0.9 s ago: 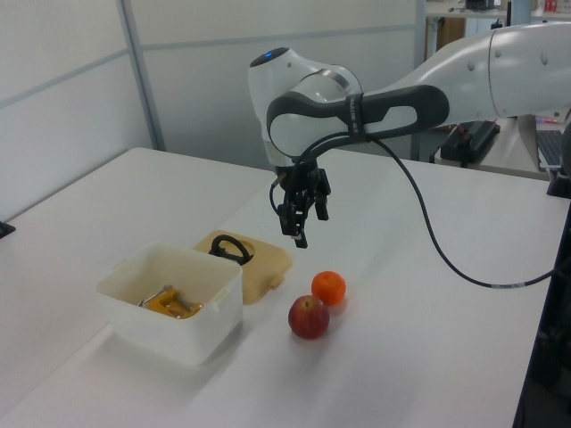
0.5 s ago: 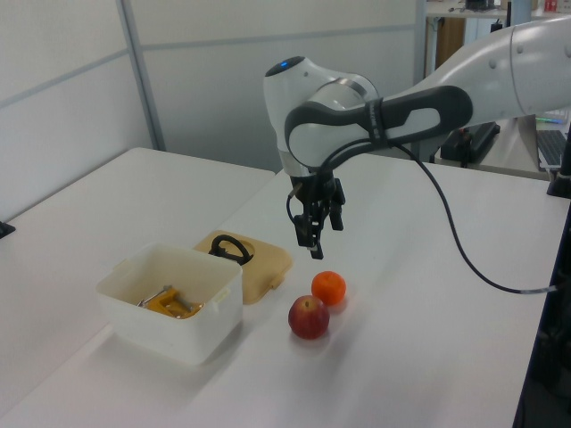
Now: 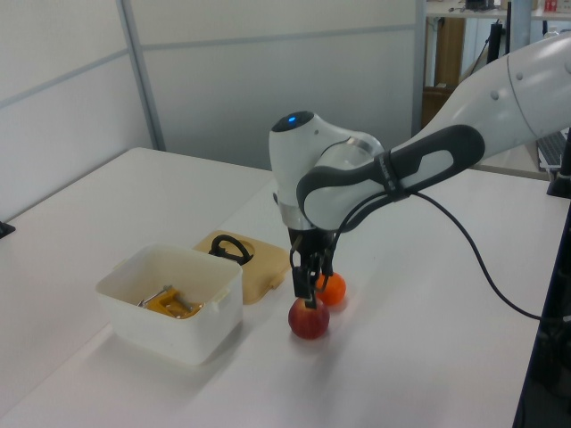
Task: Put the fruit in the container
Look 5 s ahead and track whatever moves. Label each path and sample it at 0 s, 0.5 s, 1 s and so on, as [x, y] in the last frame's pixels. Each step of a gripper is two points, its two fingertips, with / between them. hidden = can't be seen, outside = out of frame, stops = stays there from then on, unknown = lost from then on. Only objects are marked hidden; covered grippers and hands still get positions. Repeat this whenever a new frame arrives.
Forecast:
red apple: [309, 317] [309, 317] [308, 319] [309, 318] [302, 306] [265, 251] [221, 257] [213, 291] [213, 300] stops
gripper: [328, 275]/[313, 304] [311, 297]/[297, 328] [310, 296]/[297, 327] [310, 296]/[298, 326] [311, 295]/[301, 322] [271, 235]/[254, 256] [222, 235]/[201, 253] [240, 238]/[216, 263] [302, 248]/[283, 276] [336, 247]/[320, 277] [344, 265]/[329, 295]

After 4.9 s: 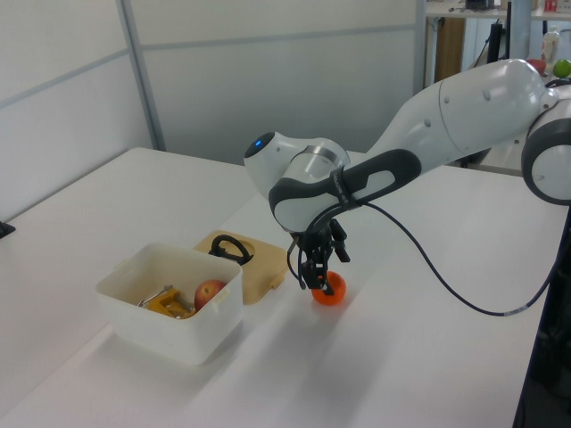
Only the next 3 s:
orange: [328, 288] [327, 285] [300, 265] [239, 244] [197, 283] [192, 328] [192, 328]
gripper: [346, 262]/[331, 292] [338, 273]/[325, 302] [321, 262]/[309, 285] [245, 224]/[226, 243] [215, 233]/[188, 257] [289, 226]/[271, 255] [312, 222]/[296, 249]

